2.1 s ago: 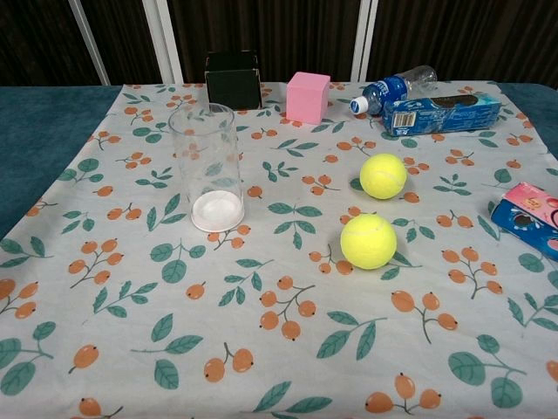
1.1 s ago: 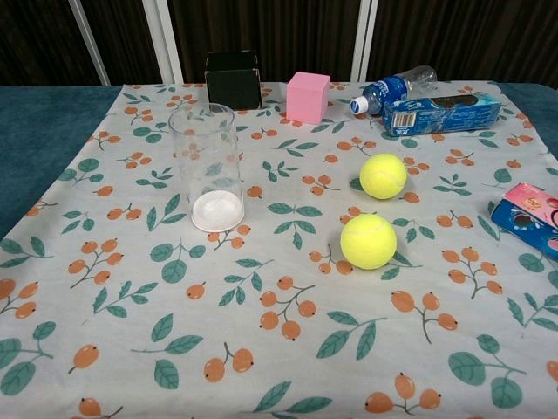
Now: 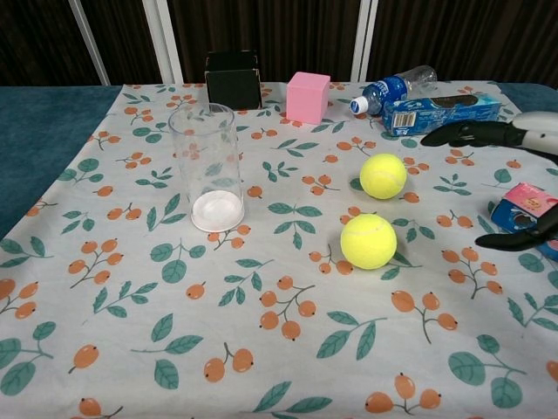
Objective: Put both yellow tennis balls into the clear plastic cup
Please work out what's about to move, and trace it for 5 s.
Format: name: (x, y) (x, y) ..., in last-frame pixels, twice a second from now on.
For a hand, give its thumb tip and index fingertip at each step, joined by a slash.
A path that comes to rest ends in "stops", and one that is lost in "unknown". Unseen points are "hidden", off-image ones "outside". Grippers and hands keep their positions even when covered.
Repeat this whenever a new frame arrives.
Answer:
yellow tennis ball: (368, 241) (368, 241) (368, 241) (371, 243) (378, 230) (389, 153) (357, 32) (267, 50) (214, 77) (203, 134) (214, 193)
right robot hand: (477, 242)/(423, 142) (410, 264)/(363, 169) (372, 274)/(334, 196) (368, 276)/(338, 222) (369, 253)/(349, 216) (379, 175)/(358, 138) (344, 52)/(327, 12) (253, 66)/(236, 30) (199, 96)/(184, 60) (181, 111)/(166, 70) (231, 100)/(215, 51)

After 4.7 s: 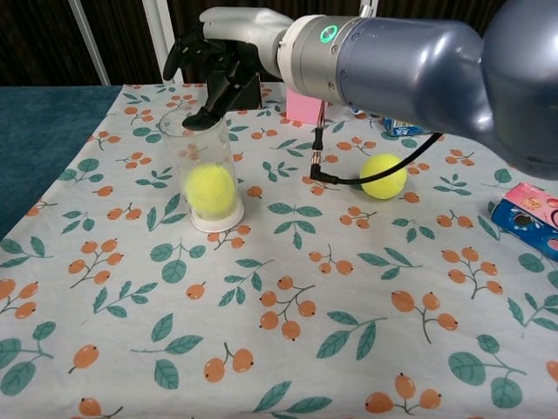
yellow tennis ball: (210, 189) (217, 197) stops
yellow tennis ball: (383, 176) (383, 176) (383, 176) (383, 176) (383, 179) (385, 162) (361, 68) (284, 23) (237, 45) (218, 76) (214, 114)
right robot hand: (184, 125)/(167, 78) (262, 83)/(248, 34) (366, 153)/(349, 105) (387, 191)/(371, 145) (377, 200)/(365, 162) (371, 183)/(362, 151) (346, 95)/(336, 56) (267, 47)/(259, 7) (217, 72)/(208, 29) (198, 103)/(186, 59) (195, 123)/(178, 73)

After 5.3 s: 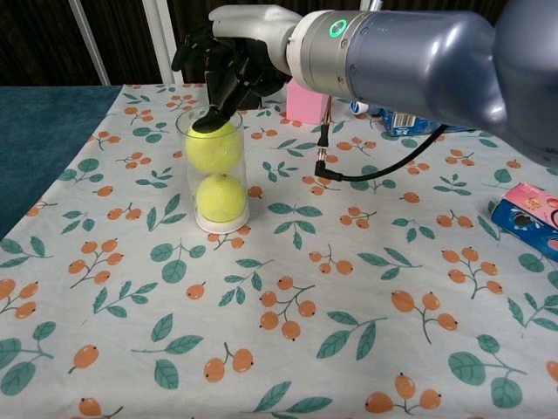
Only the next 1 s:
yellow tennis ball: (214, 146) (214, 158) (211, 159)
right robot hand: (194, 127)/(173, 68) (217, 100)/(198, 25) (399, 53)/(383, 0)

